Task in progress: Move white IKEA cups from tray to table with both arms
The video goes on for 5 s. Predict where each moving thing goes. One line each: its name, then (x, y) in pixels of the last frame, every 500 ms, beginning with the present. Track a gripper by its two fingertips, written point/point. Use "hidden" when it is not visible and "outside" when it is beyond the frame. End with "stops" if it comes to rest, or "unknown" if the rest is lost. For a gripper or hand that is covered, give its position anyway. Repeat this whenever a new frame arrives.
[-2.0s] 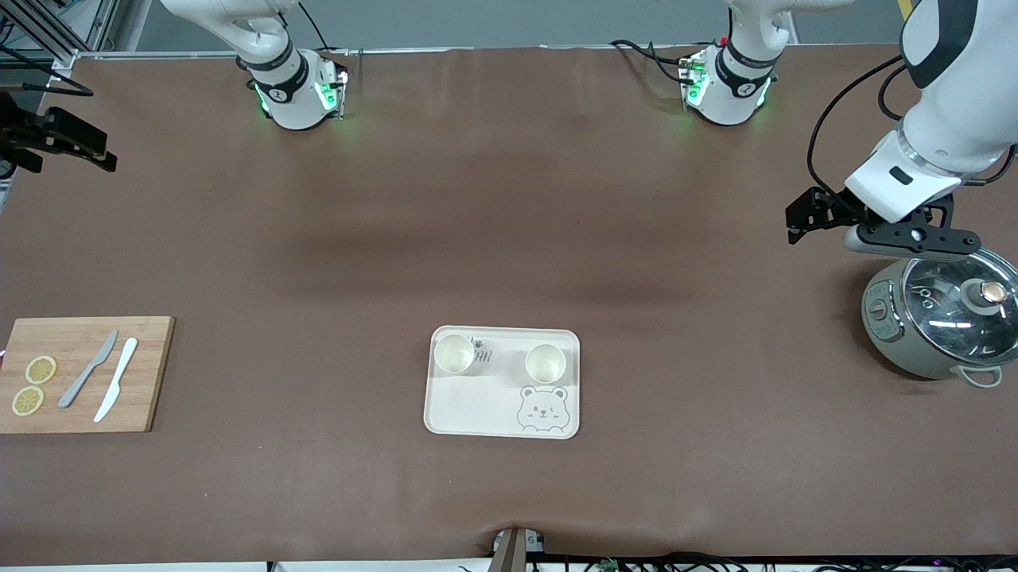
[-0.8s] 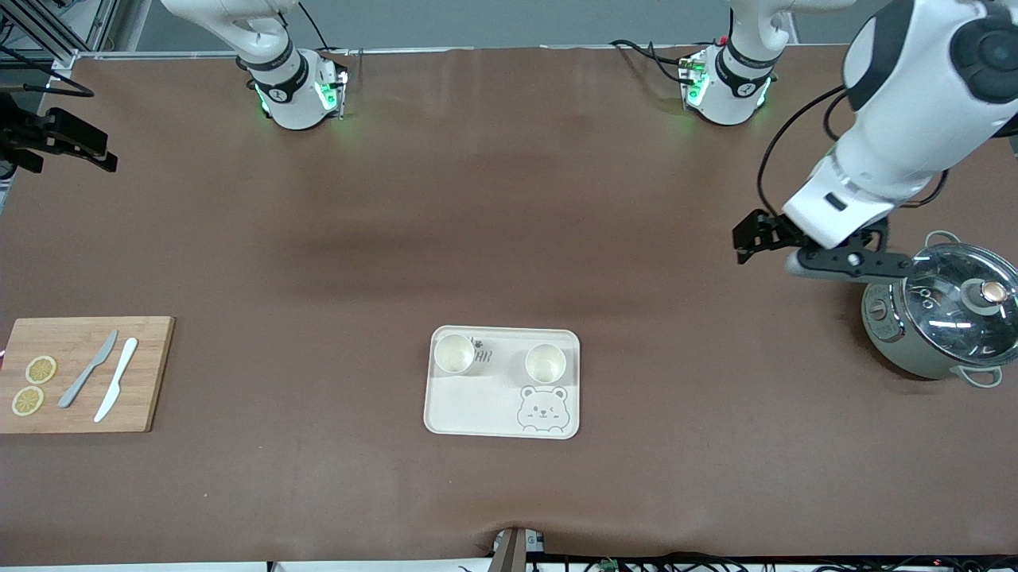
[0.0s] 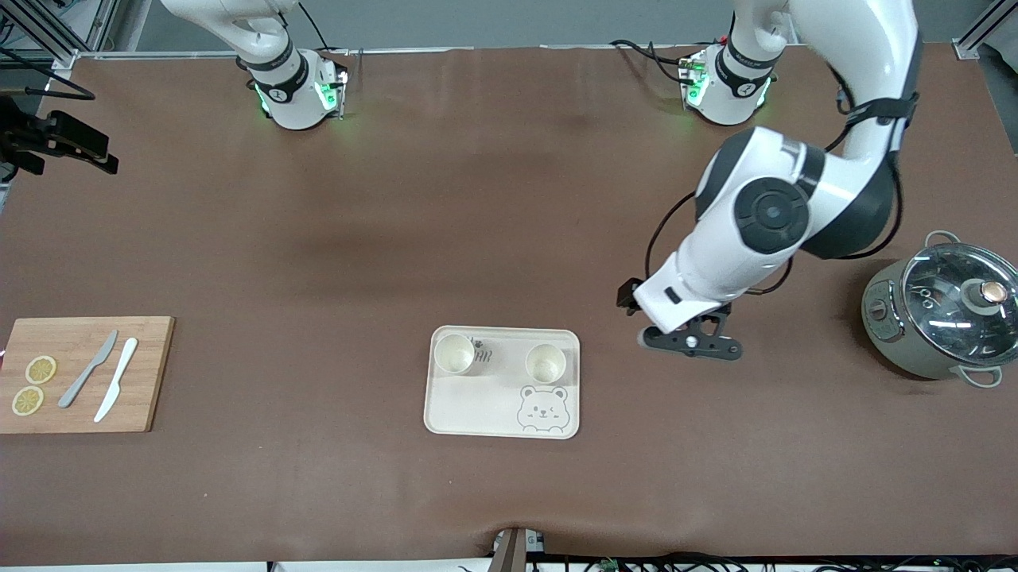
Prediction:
white cup: (546, 364) (546, 364) (546, 364) (546, 364) (546, 364) (546, 364) (546, 364) (545, 364) (550, 363) (562, 361) (615, 341)
robot's left gripper: (631, 310)/(686, 319) (594, 329)/(646, 338) (573, 352)/(623, 360) (549, 358)/(596, 367) (544, 362)/(589, 370) (542, 367)/(586, 375) (538, 370)/(581, 377) (546, 372)/(563, 374) (557, 374)/(559, 374) (569, 375)/(571, 375) (630, 350)/(632, 350)
robot's right gripper: (46, 168)/(114, 167) (46, 169)/(115, 168) (46, 169)/(115, 168) (46, 169)/(114, 168) (49, 172)/(117, 171) (51, 174)/(119, 173) (54, 176)/(121, 175) (55, 177)/(122, 176) (57, 177)/(123, 176) (62, 181)/(128, 180) (73, 194)/(137, 194)

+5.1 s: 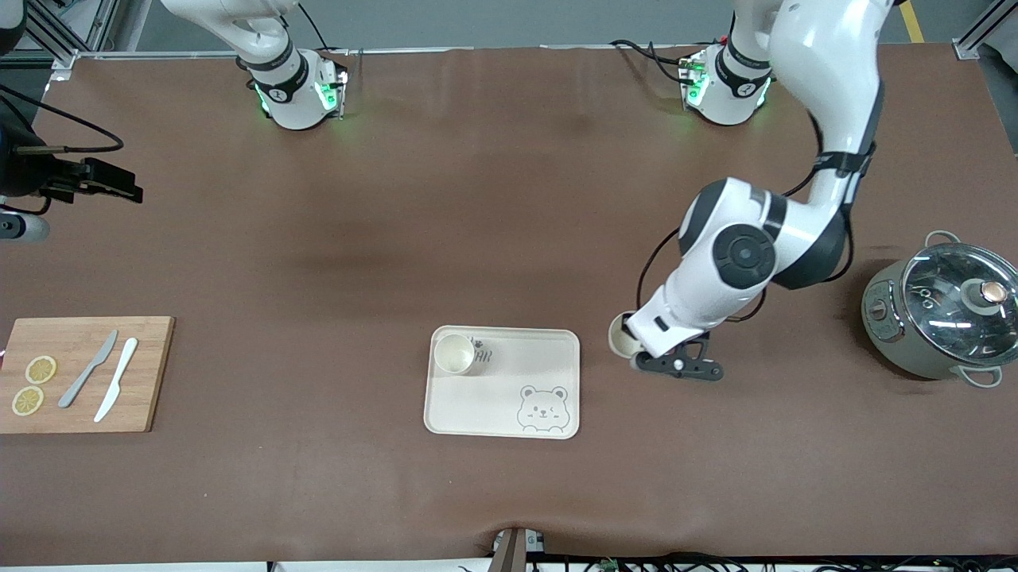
white cup: (628, 335) (663, 308) (691, 273) (701, 263) (712, 252) (713, 251) (711, 253) (709, 256) (708, 261) stops
robot's left gripper: (641, 344)/(643, 344) (678, 316)/(680, 316) (703, 282)/(705, 282) (713, 270)/(714, 270) (725, 260)/(726, 261) (725, 259)/(726, 260) (721, 262)/(723, 262) (719, 264)/(721, 264) (718, 270)/(719, 270) (717, 274)/(718, 275) (714, 277)/(716, 278)
robot's right gripper: (75, 196)/(138, 196) (94, 212)/(154, 212) (118, 227)/(175, 226) (144, 240)/(197, 240) (170, 245)/(222, 250) (190, 250)/(239, 259) (225, 265)/(271, 280) (249, 268)/(294, 289) (300, 280)/(340, 306) (340, 298)/(374, 329) (383, 311)/(414, 343)

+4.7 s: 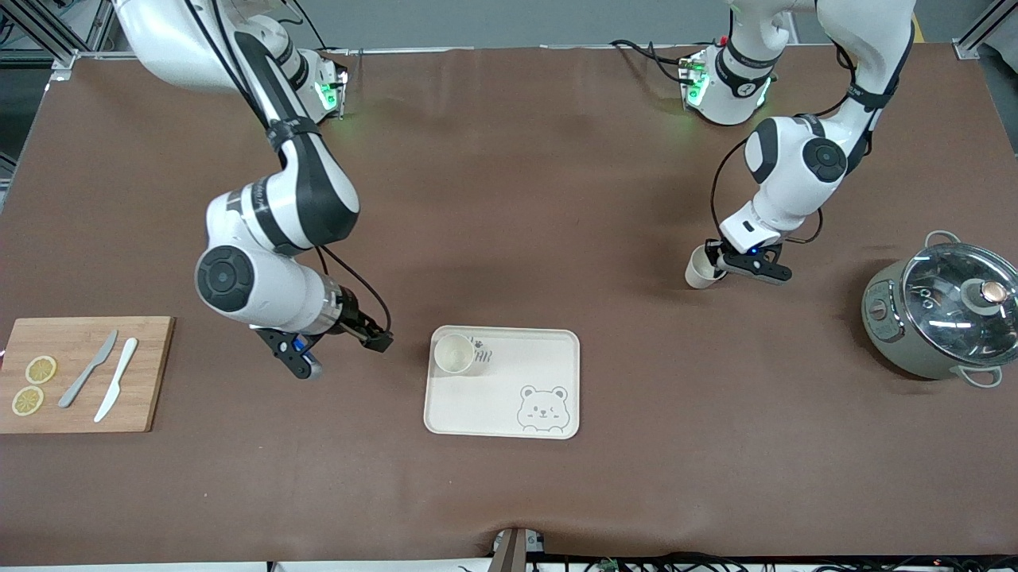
white cup: (455, 354) (455, 354) (455, 354) (455, 354) (456, 354) (443, 350) (386, 340) (320, 329) (256, 318) (246, 314) (244, 312)
robot's left gripper: (716, 276)/(717, 276) (710, 277)/(718, 280) (701, 275)/(735, 285) (703, 269)/(745, 281) (708, 267)/(752, 280) (718, 267)/(766, 277) (737, 258)/(790, 267) (762, 243)/(821, 252) (770, 223)/(829, 232) (773, 218)/(834, 227) (780, 220)/(843, 226)
robot's right gripper: (356, 305)/(389, 337) (403, 311)/(433, 343) (423, 321)/(449, 354) (435, 324)/(454, 348) (452, 343)/(454, 344) (439, 345)/(440, 346) (378, 332)/(379, 333) (301, 315)/(303, 315) (234, 315)/(235, 315) stops

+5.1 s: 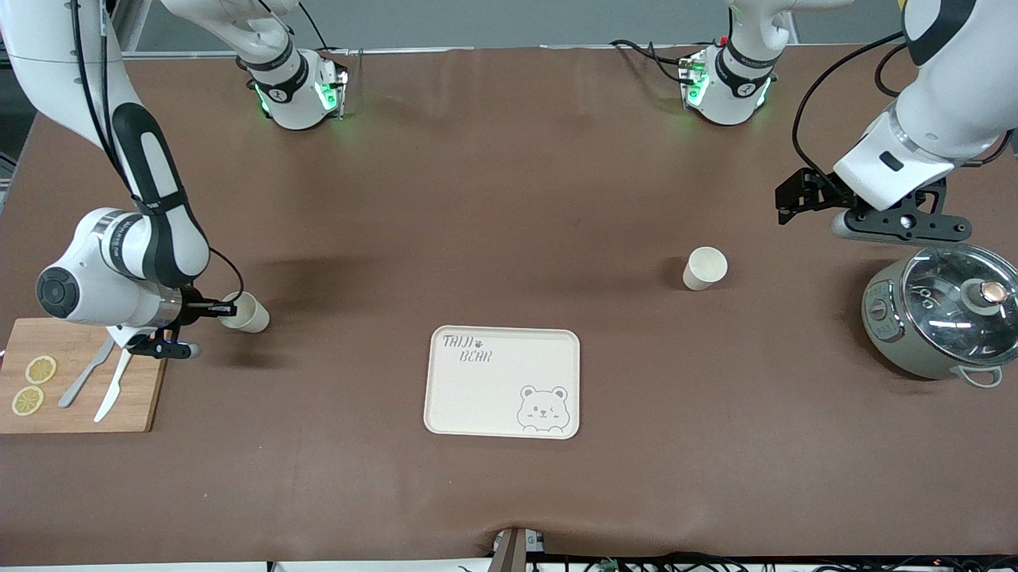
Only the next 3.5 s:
robot's right gripper: (227, 310)/(233, 311) (212, 307)/(245, 309) (191, 300)/(232, 300) (154, 298)/(199, 297) (113, 290)/(163, 289) (94, 276)/(151, 271) (45, 245)/(110, 239) (27, 207)/(94, 200)

